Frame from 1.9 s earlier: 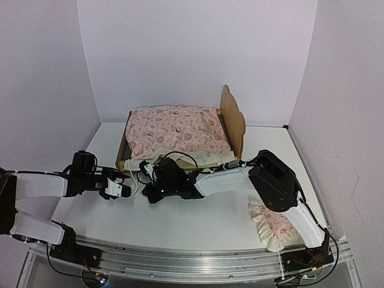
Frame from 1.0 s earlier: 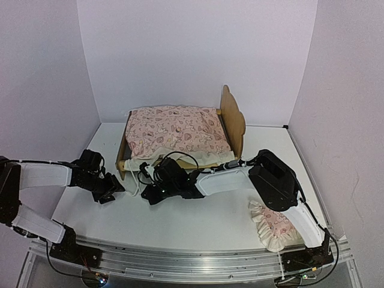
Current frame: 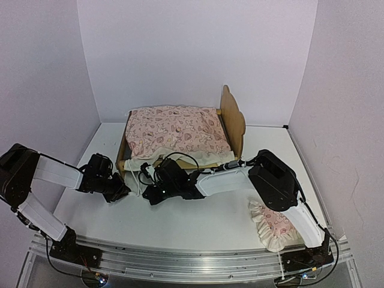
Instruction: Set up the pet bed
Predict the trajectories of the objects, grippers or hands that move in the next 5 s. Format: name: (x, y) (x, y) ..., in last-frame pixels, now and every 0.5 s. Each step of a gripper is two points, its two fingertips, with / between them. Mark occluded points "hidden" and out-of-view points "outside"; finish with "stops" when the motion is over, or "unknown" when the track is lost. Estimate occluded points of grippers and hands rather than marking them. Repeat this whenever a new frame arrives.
robot's left gripper: (128, 192)/(129, 190) (126, 186)/(126, 186) (125, 175)/(125, 175) (125, 175)/(125, 175) (124, 173)/(124, 173) (124, 171)/(124, 171) (129, 171)/(129, 171) (134, 175)/(134, 175) stops
robot's right gripper: (144, 196)/(144, 196) (146, 195)/(149, 194) (132, 168)/(134, 167) (133, 181)/(135, 180) (133, 178)/(133, 178) (132, 175)/(132, 175) (131, 179)/(131, 179) (132, 182)/(133, 182) (137, 182)/(141, 180) (140, 170)/(142, 169) (137, 176)/(140, 175)

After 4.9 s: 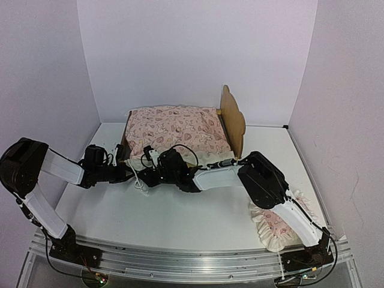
robot's left gripper: (136, 172)/(136, 172) (136, 172)/(136, 172) (135, 175)/(135, 175) (127, 173)/(127, 173) (136, 171)/(140, 173) (139, 174)/(142, 175) (139, 171)/(141, 172) (140, 172)/(140, 172) (140, 172)/(140, 172) (125, 139)/(125, 139) (105, 135)/(105, 135)
robot's right gripper: (138, 176)/(141, 175) (136, 178)/(140, 176) (140, 180)/(140, 180) (144, 179)/(144, 179) (141, 176)/(141, 176) (141, 177)/(141, 177) (141, 177)/(141, 177) (140, 180)/(143, 177) (144, 194)/(149, 187) (147, 195)/(147, 195) (150, 196)/(150, 196)

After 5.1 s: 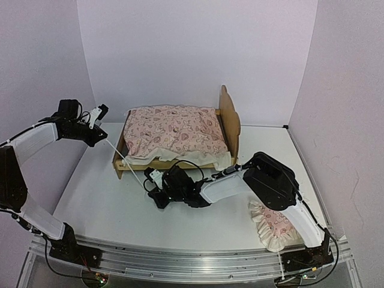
wooden pet bed frame: (179, 138) (180, 138) (180, 138) (180, 138) (180, 138) (179, 139) (171, 145) (168, 147) stops
pink patterned mattress with white ties: (175, 136) (176, 136) (176, 136) (176, 136) (176, 136) (175, 136) (169, 142) (166, 145) (166, 145) (166, 145) (161, 143)
robot's left gripper: (106, 135)/(106, 135) (106, 169)/(109, 183) (103, 196)/(96, 215) (154, 159)/(151, 177) (192, 153)/(193, 170) (195, 162)/(195, 169) (183, 173)/(183, 176) (185, 165)/(186, 172) (192, 164)/(193, 175) (197, 173)/(197, 176) (194, 156)/(194, 156)
robot's right gripper: (150, 196)/(150, 196) (145, 204)/(153, 197) (162, 176)/(172, 171) (227, 139)/(236, 141) (229, 137)/(239, 138) (234, 151)/(242, 152) (235, 192)/(240, 189) (232, 187)/(239, 183) (234, 185)/(234, 185) (238, 188)/(238, 188) (231, 167)/(231, 167)

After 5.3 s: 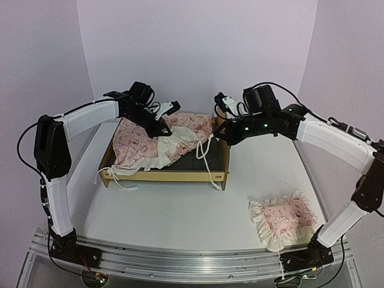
robot's left gripper: (171, 135)/(171, 135) (165, 134)/(165, 134) (164, 135)/(164, 135) (162, 133)/(162, 133) stops
robot's right gripper: (215, 135)/(215, 135) (210, 145)/(210, 145) (204, 147)/(204, 147) (198, 158)/(198, 158) (165, 193)/(170, 186) (186, 198)/(191, 192) (187, 186)/(195, 180) (189, 180)/(196, 178) (196, 178)/(196, 178) (195, 145)/(195, 145) (198, 162)/(199, 162)

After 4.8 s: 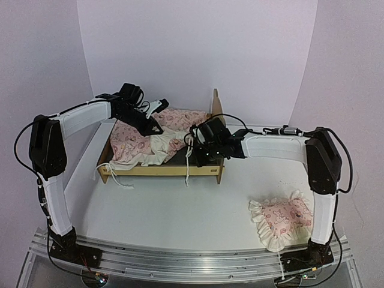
robot's right gripper: (196, 157)/(197, 157) (198, 166)/(205, 163) (195, 167)/(204, 164) (196, 181)/(197, 171) (189, 178)/(188, 169) (191, 177)/(190, 169) (194, 170)/(194, 169) (200, 156)/(200, 156) (199, 142)/(199, 141) (197, 150)/(197, 150) (191, 141)/(191, 141)

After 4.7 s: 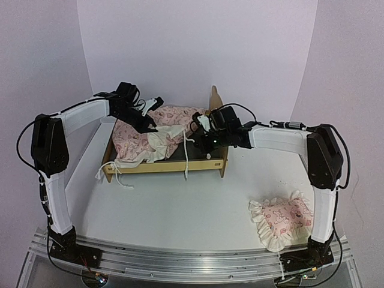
pink patterned mattress with white ties: (154, 133) (154, 133) (154, 133) (154, 134) (156, 134) (161, 136) (163, 137) (163, 136) stops
robot's left gripper: (157, 130)/(157, 130) (157, 130)/(157, 130) (157, 130)/(157, 130) (157, 130)/(157, 130) (165, 136)/(165, 136) (182, 139)/(182, 139) (192, 154)/(192, 154) (163, 142)/(167, 153) (126, 159)/(129, 171) (129, 158)/(129, 158) (130, 160)/(131, 171)
robot's right gripper: (195, 145)/(195, 145) (190, 143)/(190, 143) (192, 154)/(192, 154) (195, 155)/(196, 155) (197, 152)/(205, 150) (209, 147)/(219, 146) (215, 162)/(225, 161) (207, 166)/(218, 168) (204, 165)/(217, 168) (211, 165)/(211, 165) (213, 162)/(213, 162)

